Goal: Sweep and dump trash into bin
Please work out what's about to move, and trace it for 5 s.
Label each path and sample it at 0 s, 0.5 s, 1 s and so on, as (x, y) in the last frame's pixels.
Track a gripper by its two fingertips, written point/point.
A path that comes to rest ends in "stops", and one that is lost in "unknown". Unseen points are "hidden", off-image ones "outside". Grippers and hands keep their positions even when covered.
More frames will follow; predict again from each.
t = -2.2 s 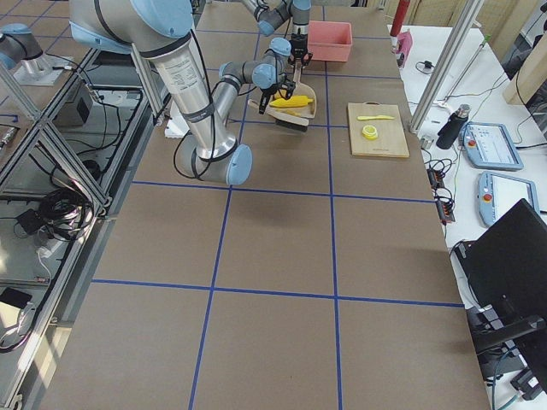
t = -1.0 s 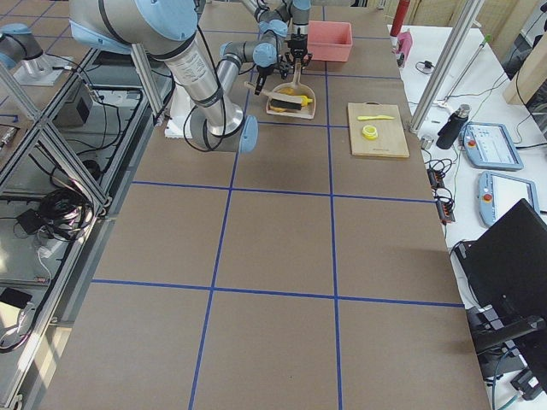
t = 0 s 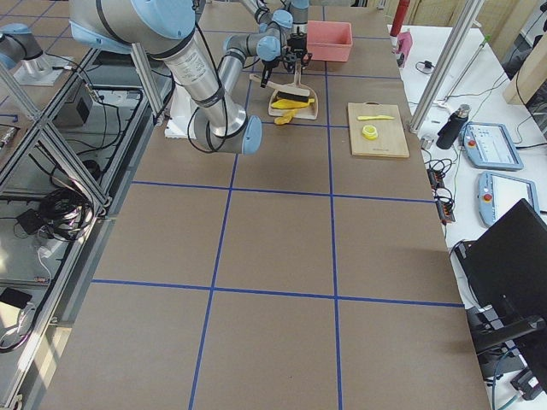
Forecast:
beige hand brush with black bristles: (283, 90) (276, 104) (270, 119) (267, 127) (275, 121) (283, 114) (289, 110) (288, 115) (288, 111) (289, 106) (288, 103)
robot's right gripper: (263, 84)/(262, 88) (260, 96)/(259, 100) (248, 115)/(247, 119) (244, 122)/(243, 125) (249, 116)/(248, 119) (261, 109)/(260, 112) (270, 105)/(269, 109) (266, 109)/(266, 113) (268, 108)/(267, 111) (269, 100)/(269, 103) (267, 101)/(267, 104)

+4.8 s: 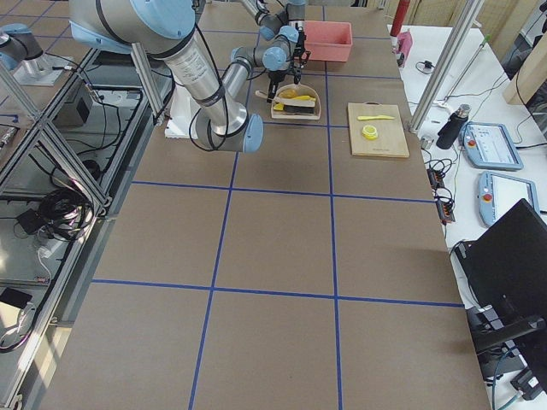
robot's left gripper: (296, 77)/(296, 77) (296, 76)/(296, 76) (296, 76)/(296, 76) (296, 76)/(296, 76) (296, 76)/(296, 76) (297, 76)/(296, 76) (297, 76)/(297, 76) (298, 76)/(296, 76) (299, 75)/(294, 75) (308, 69)/(296, 71) (308, 69)/(291, 72)
robot's right gripper: (269, 100)/(268, 103) (266, 103)/(266, 106) (266, 103)/(265, 107) (264, 98)/(264, 102) (264, 98)/(264, 101) (263, 95)/(263, 98) (263, 94)/(263, 97) (269, 85)/(269, 88) (273, 91)/(272, 95) (271, 104)/(271, 107) (268, 113)/(268, 116)

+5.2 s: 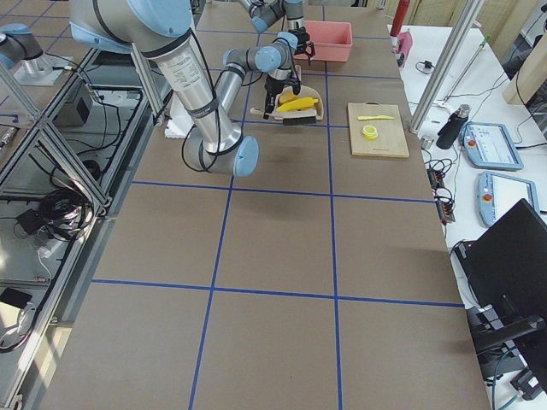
beige hand brush with black bristles: (289, 115) (285, 120) stops
beige dustpan: (299, 98) (299, 98) (298, 98) (298, 98) (298, 98) (298, 98) (298, 98) (299, 98) (299, 97) (300, 96) (308, 86)
yellow toy corn cob: (297, 104) (297, 104) (297, 104) (297, 104) (297, 104) (297, 104) (297, 104) (297, 103) (297, 102) (297, 102) (306, 92)
tan toy ginger root: (302, 112) (302, 112) (302, 112) (302, 112) (302, 112) (302, 111) (302, 111) (302, 111) (303, 110) (304, 109) (313, 99)
yellow-brown toy potato: (287, 97) (286, 98) (286, 98) (285, 98) (285, 98) (285, 98) (285, 98) (285, 98) (285, 97) (285, 97) (294, 87)
robot's left gripper: (308, 69)/(291, 72) (304, 74)/(287, 76) (303, 76)/(287, 78) (303, 79)/(288, 80) (301, 80)/(290, 81) (298, 81)/(294, 81) (297, 80)/(294, 81) (295, 79)/(295, 79) stops

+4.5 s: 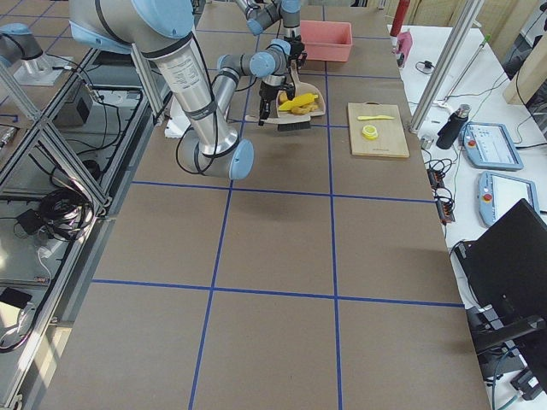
beige hand brush with black bristles: (283, 121) (283, 121) (282, 121) (285, 139) (289, 161) (289, 182) (288, 203) (286, 209) stops
beige dustpan: (300, 96) (308, 86) (316, 77) (323, 59) (329, 40) (326, 28) (322, 17) (322, 12) (322, 9) stops
yellow toy corn cob: (297, 102) (306, 92) (315, 82) (321, 64) (328, 44) (324, 32) (320, 20) (319, 17) (320, 17) (320, 16) hidden
tan toy ginger root: (304, 109) (313, 99) (321, 88) (329, 69) (335, 47) (331, 36) (326, 26) (325, 24) (326, 25) (327, 26) (331, 33)
yellow-brown toy potato: (285, 97) (294, 87) (303, 78) (309, 60) (316, 41) (313, 29) (309, 18) (308, 15) (309, 14) (310, 14) (309, 24)
robot's left gripper: (293, 77)/(293, 77) (294, 75)/(294, 75) (306, 60)/(305, 61) (315, 43)/(314, 43) (310, 28)/(310, 28) (303, 14)/(303, 15) (302, 3)/(302, 3) outside outside outside outside
robot's right gripper: (260, 123)/(260, 126) (256, 119)/(257, 122) (256, 123)/(257, 126) (261, 138)/(262, 141) (261, 163)/(262, 168) (259, 187)/(259, 192) (262, 202)/(261, 208) (259, 205)/(259, 211) (258, 206)/(258, 212) (264, 197)/(263, 214) (293, 184)/(292, 205)

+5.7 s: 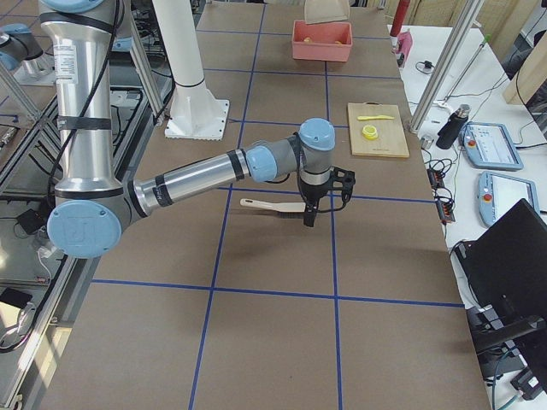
beige dustpan: (327, 4) (324, 23) (310, 51) (296, 79) (293, 86) (291, 92) (289, 97) stops
robot's left gripper: outside outside (313, 37)/(313, 37) (301, 60)/(300, 60) (298, 66)/(298, 66) (299, 72)/(299, 72) (294, 78)/(293, 78) (299, 79)/(290, 78) (309, 67)/(292, 67) (320, 33)/(304, 37) (313, 14)/(303, 19)
robot's right gripper: (315, 201)/(310, 224) (313, 236)/(311, 264) (310, 248)/(307, 276) (312, 259)/(309, 288) (317, 264)/(316, 293) (316, 258)/(314, 287) stops

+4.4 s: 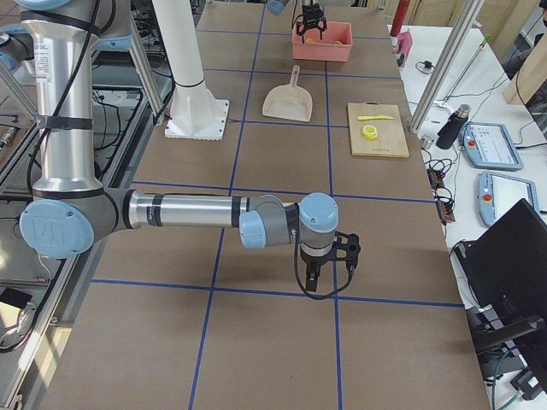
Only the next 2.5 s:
robot's left gripper: (319, 42)/(303, 45) (315, 17)/(304, 22) (308, 10)/(302, 16) (303, 5)/(299, 11) (298, 4)/(295, 11) outside/(298, 6)

